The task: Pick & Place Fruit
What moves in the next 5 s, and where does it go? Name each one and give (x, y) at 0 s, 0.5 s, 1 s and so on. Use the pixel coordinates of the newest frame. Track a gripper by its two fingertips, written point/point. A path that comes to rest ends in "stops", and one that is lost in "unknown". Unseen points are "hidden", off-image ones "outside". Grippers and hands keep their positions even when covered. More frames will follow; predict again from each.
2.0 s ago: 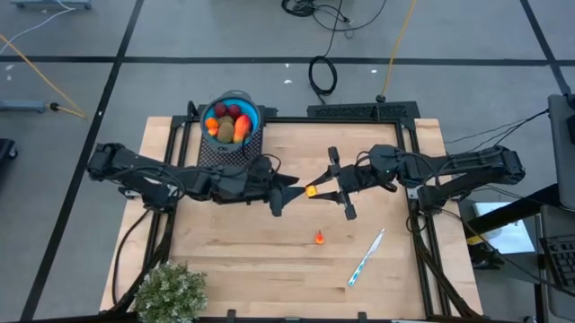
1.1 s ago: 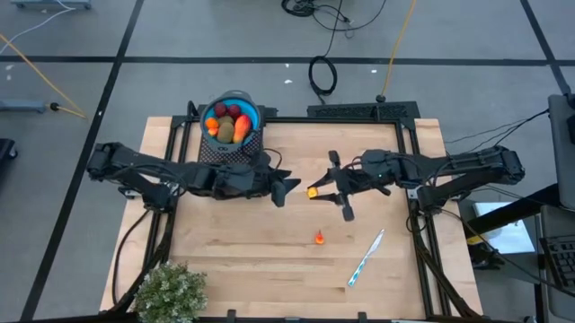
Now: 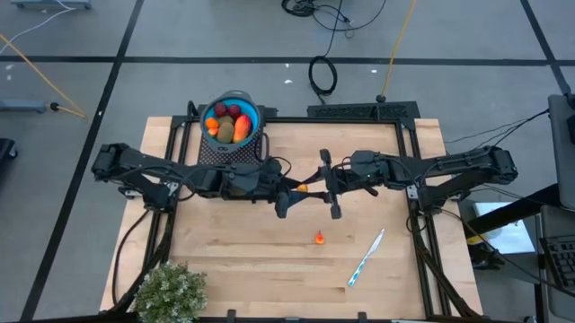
small orange-yellow fruit piece: (302, 188) (303, 188) (304, 189) (304, 191) (301, 190) (281, 170) (254, 141) (237, 124) stops
robot's left gripper: (304, 184)/(309, 194) (304, 184)/(308, 191) (305, 186)/(308, 190) (305, 187)/(308, 192) (303, 187)/(306, 192) (286, 174)/(290, 179) (249, 133)/(255, 137) (234, 121)/(241, 125) (233, 120)/(239, 124) (231, 122)/(237, 127) (228, 116)/(238, 126)
robot's right gripper: (300, 193)/(299, 185) (300, 193)/(299, 185) (300, 195)/(299, 186) (302, 203)/(300, 191) (306, 199)/(305, 184) (319, 186)/(320, 172) (328, 181)/(329, 172) (341, 175)/(341, 174) (343, 171)/(343, 171) stops

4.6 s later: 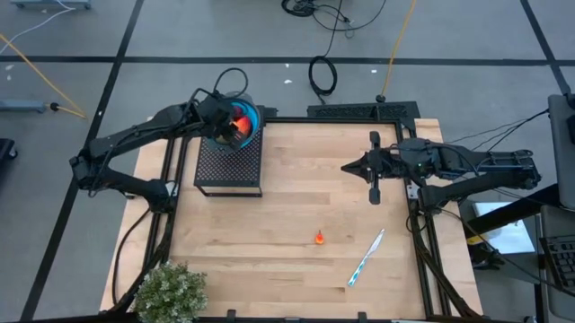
robot's left gripper: (231, 122)/(237, 127) (227, 111)/(238, 120) (220, 119)/(227, 128) (226, 149)/(227, 151) (234, 178)/(234, 178) (235, 187)/(235, 187) (224, 184)/(224, 184) (222, 184)/(222, 184) (222, 184)/(222, 184) (223, 182)/(222, 183) (223, 176)/(223, 176)
robot's right gripper: (342, 168)/(342, 168) (341, 169)/(341, 169) (327, 181)/(327, 181) (316, 206)/(316, 206) (317, 233)/(317, 233) (319, 241)/(319, 241) (321, 244)/(316, 241) (323, 247)/(313, 240) (324, 246)/(315, 239) stops

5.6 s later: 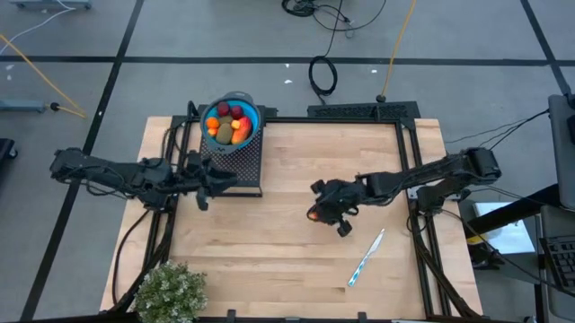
small red-orange fruit piece: (314, 215) (305, 194) (303, 186) (302, 186) (301, 186) (298, 187) (298, 187) (297, 187) (295, 184) (281, 164) (251, 131)
robot's left gripper: (238, 174)/(237, 180) (259, 177)/(258, 186) (282, 176)/(283, 185) (299, 182)/(301, 189) (301, 183)/(304, 189) (302, 184)/(304, 190) (302, 186)/(304, 191) (303, 188)/(304, 190) (302, 190)/(303, 192) (287, 166)/(289, 168) (252, 129)/(256, 132)
robot's right gripper: (314, 221)/(310, 216) (303, 193)/(302, 185) (300, 190)/(299, 182) (300, 189)/(299, 181) (300, 190)/(299, 182) (294, 191)/(294, 183) (294, 191)/(294, 183) (294, 193)/(294, 184) (298, 200)/(298, 184) (306, 203)/(306, 192) (306, 197)/(306, 196)

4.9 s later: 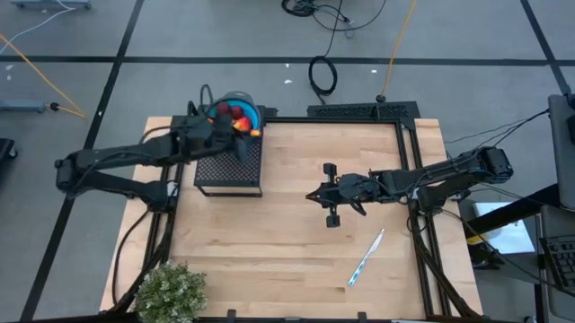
small red-orange fruit piece: (255, 133) (234, 123) (219, 119) (218, 122) stops
robot's left gripper: (260, 134)/(263, 137) (230, 123)/(234, 126) (220, 120)/(224, 123) (218, 120)/(225, 124) (218, 114)/(228, 120) (210, 115)/(217, 121) (209, 123)/(213, 129) (212, 129)/(214, 134) (212, 123)/(212, 129) stops
robot's right gripper: (306, 197)/(306, 197) (306, 194)/(306, 193) (305, 193)/(305, 193) (305, 193)/(305, 193) (305, 194)/(305, 193) (321, 231)/(321, 230) (355, 257)/(355, 256) (370, 263)/(369, 262) (373, 264)/(365, 257) (371, 260)/(364, 254) (368, 259)/(364, 255)

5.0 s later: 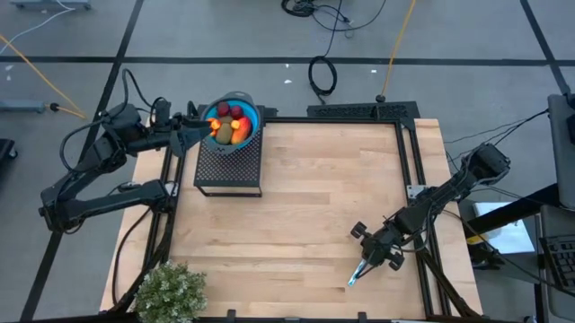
knife with blue-white handle: (366, 257) (361, 257) (350, 251) (324, 218) (313, 190) (314, 186) (314, 185) hidden hidden hidden hidden
robot's left gripper: (212, 123)/(213, 129) (212, 123)/(213, 129) (214, 123)/(215, 129) (230, 140)/(229, 151) (244, 152)/(245, 167) (262, 160)/(265, 177) (287, 168)/(288, 185) (292, 176)/(293, 192) (293, 181)/(294, 197) (298, 184)/(299, 199) (299, 191)/(299, 198)
robot's right gripper: (368, 259)/(364, 255) (365, 256)/(364, 256) (352, 256)/(351, 256) (321, 218)/(321, 218) (313, 187)/(313, 186) (313, 184)/(314, 184) (315, 185)/(315, 184) (315, 190)/(315, 190) (315, 193)/(315, 193) (314, 193)/(314, 193) (310, 196)/(310, 196)

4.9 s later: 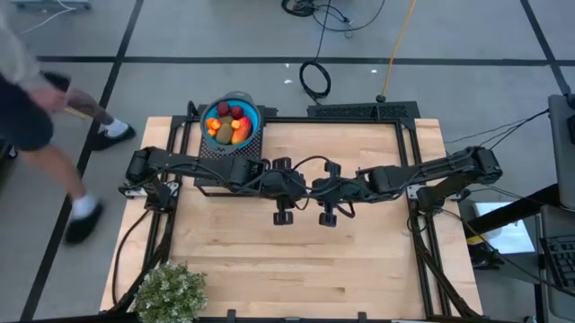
knife with blue-white handle: hidden hidden hidden hidden hidden (286, 191) (269, 182) (247, 170) (242, 177) (241, 213) (239, 231)
robot's left gripper: (299, 189)/(300, 197) (297, 193)/(297, 202) (295, 192)/(295, 201) (297, 197)/(297, 200) (295, 199)/(295, 201) (271, 199)/(271, 201) (255, 171)/(255, 174) (234, 159)/(235, 162) (229, 172)/(230, 175) (223, 174)/(224, 174) (223, 180)/(223, 182)

